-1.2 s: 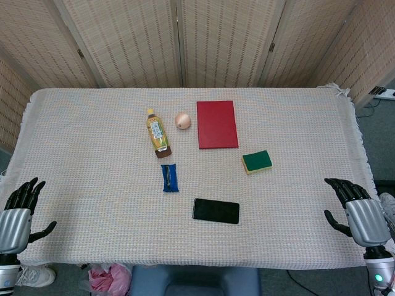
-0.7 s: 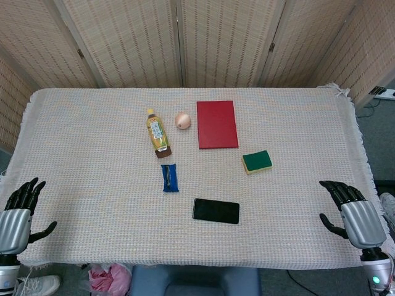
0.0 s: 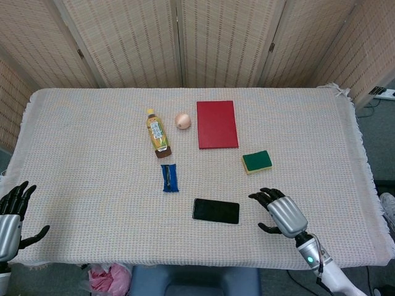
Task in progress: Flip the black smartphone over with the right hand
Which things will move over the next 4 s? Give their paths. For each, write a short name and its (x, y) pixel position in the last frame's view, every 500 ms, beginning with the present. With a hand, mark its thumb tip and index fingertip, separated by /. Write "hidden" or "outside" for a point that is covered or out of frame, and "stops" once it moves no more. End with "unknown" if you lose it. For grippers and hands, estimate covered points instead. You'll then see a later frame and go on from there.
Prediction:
black smartphone with teal back: (216, 211) (216, 211) (216, 211) (215, 211) (214, 209) (215, 202) (215, 195) stops
left robot hand: (49, 226)/(35, 186) (47, 227)/(33, 187) (45, 228)/(32, 188) (44, 228)/(30, 189) (43, 229)/(29, 189) (42, 229)/(29, 188) (43, 227)/(30, 187) (51, 225)/(40, 185) (59, 225)/(49, 184)
right robot hand: (259, 224)/(249, 196) (235, 228)/(224, 200) (228, 228)/(216, 202) (224, 225)/(214, 203) (223, 217)/(215, 202) (226, 202)/(218, 193) (245, 190)/(237, 176) (288, 198)/(284, 175) (317, 211)/(315, 183)

